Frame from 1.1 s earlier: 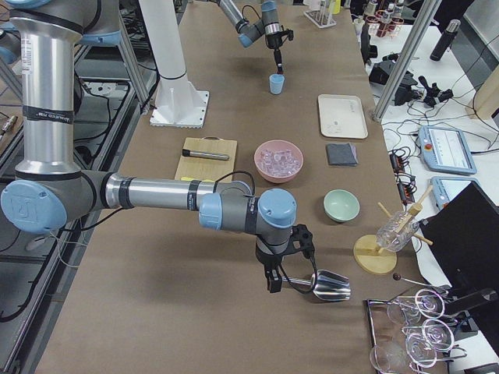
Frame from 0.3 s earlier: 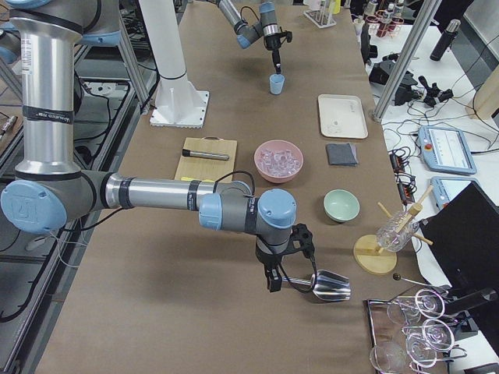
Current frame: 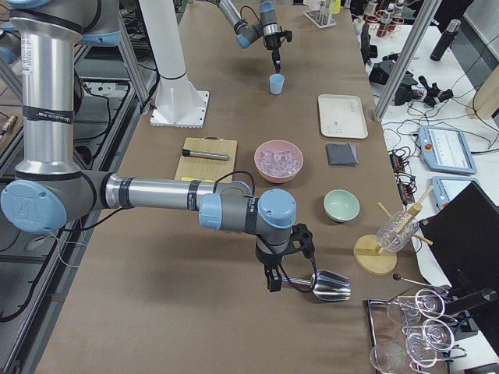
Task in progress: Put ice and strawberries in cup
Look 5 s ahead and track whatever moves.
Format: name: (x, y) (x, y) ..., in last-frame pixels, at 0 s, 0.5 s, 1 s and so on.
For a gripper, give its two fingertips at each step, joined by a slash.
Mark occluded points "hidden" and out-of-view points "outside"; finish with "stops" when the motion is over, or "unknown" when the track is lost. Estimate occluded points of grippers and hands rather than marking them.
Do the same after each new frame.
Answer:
robot's left gripper: (278, 73)/(278, 71) (282, 64)/(283, 62) (286, 33)/(285, 34) (289, 13)/(285, 17) (284, 3)/(280, 9) outside/(276, 4) outside stops
robot's right gripper: (264, 258)/(271, 286) (263, 258)/(271, 287) (263, 259)/(270, 287) (263, 259)/(270, 288) (262, 260)/(268, 289) (259, 261)/(266, 289) (255, 259)/(260, 288) (249, 254)/(254, 283) (244, 251)/(249, 279) stops

